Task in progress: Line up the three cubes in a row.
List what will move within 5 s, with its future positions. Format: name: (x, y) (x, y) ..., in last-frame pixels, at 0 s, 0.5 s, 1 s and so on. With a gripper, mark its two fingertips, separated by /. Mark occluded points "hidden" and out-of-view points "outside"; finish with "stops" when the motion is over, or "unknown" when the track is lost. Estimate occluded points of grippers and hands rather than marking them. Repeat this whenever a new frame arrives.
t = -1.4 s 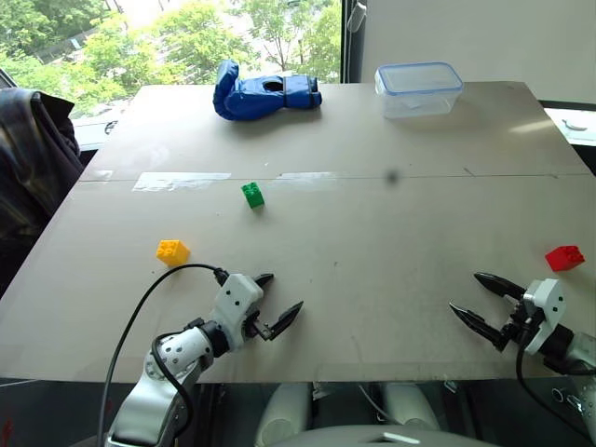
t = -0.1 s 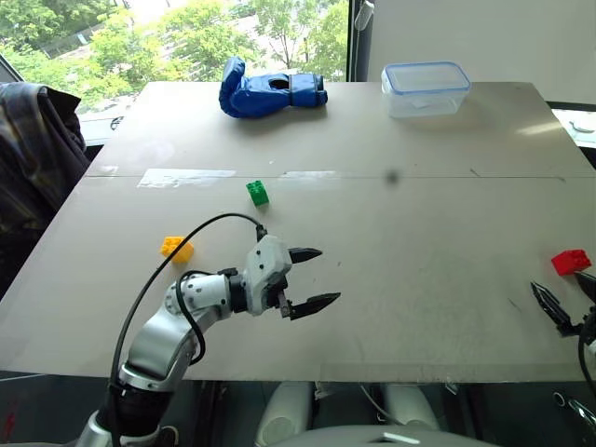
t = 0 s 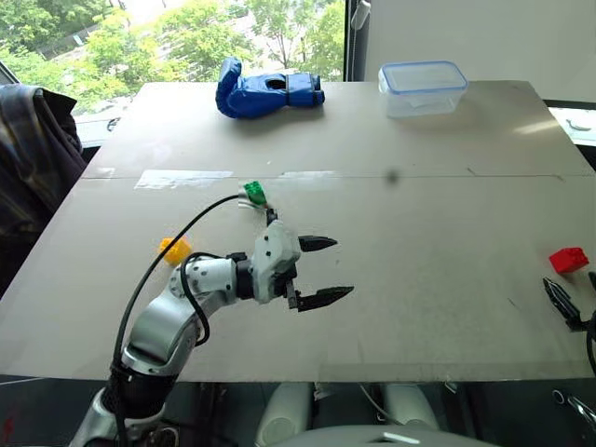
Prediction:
red cube: (568, 260) (537, 253) (506, 245) (462, 237) (446, 234) (431, 232) (422, 230) (423, 230) (431, 233) stops
green cube: (254, 194) (252, 194) (250, 194) (249, 195) (245, 195) (242, 195) (240, 196) hidden (252, 191) hidden hidden
yellow cube: (174, 250) (171, 252) (169, 253) (167, 254) (163, 255) (160, 256) (158, 257) (160, 254) (170, 249) stops
left gripper: (338, 242)/(354, 288) (348, 238)/(362, 286) (358, 234)/(371, 285) (359, 235)/(371, 287) (347, 233)/(357, 282) (334, 230)/(343, 278) (310, 219)/(329, 257) (246, 190)/(294, 202) (222, 195)/(267, 195) (234, 190)/(272, 189) (245, 191)/(264, 190)
right gripper: (590, 272)/(543, 277) (553, 257)/(516, 263) (517, 243)/(488, 248) (469, 228)/(448, 233) (456, 229)/(430, 232) (442, 230)/(412, 232) (436, 229)/(402, 237) (420, 211)/(392, 247) (401, 200)/(374, 238) stops

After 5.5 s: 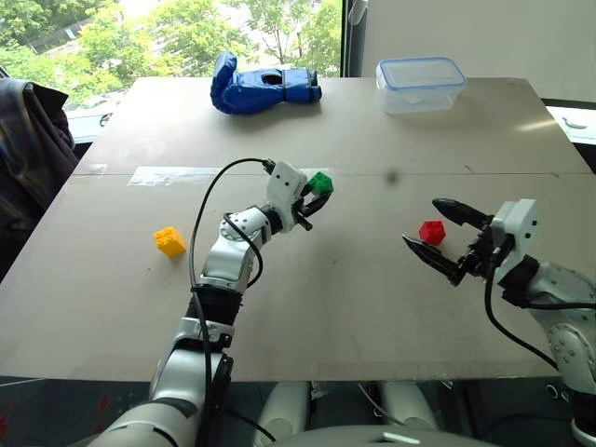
green cube: (320, 184) (368, 223) (371, 234) stops
left gripper: (314, 183)/(331, 193) (367, 218)/(375, 235) (370, 228)/(375, 245) (374, 228)/(379, 245) (374, 222)/(380, 249) (369, 217)/(377, 248) (365, 215)/(374, 246) (364, 214)/(371, 245) (362, 217)/(367, 250) (318, 173)/(333, 210) (162, 224)/(214, 224)
right gripper: (432, 200)/(402, 235) (469, 233)/(443, 267) (477, 235)/(448, 268) (478, 235)/(448, 269) (478, 236)/(449, 270) (478, 236)/(448, 270) (476, 237)/(448, 270) (476, 238)/(447, 271) (475, 237)/(447, 271) (456, 231)/(432, 269) (405, 203)/(392, 247)

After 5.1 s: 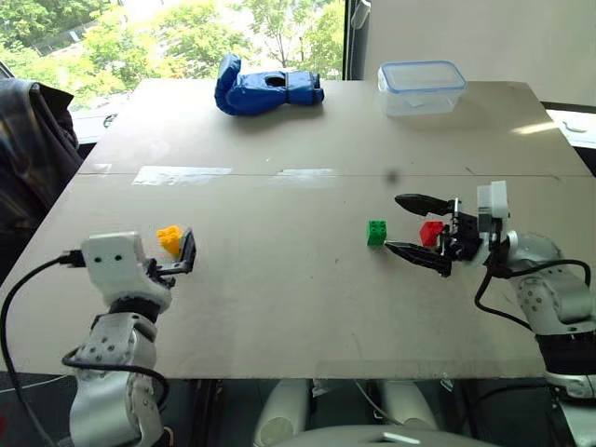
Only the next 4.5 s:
yellow cube: (171, 240) (173, 239) (170, 238) (232, 225) (309, 213) (327, 239) (333, 230) stops
left gripper: (130, 235)/(190, 227) (144, 245)/(196, 240) (155, 238)/(188, 236) (225, 224)/(243, 229) (306, 210)/(316, 224) (325, 232)/(330, 250) (331, 224)/(336, 241) (327, 221)/(332, 244) (324, 217)/(328, 247) (315, 220)/(319, 254)
right gripper: (395, 197)/(384, 243) (385, 200)/(376, 245) (389, 203)/(379, 250) (403, 210)/(390, 253) (417, 221)/(401, 262) (430, 230)/(410, 272) (435, 237)/(413, 277) stops

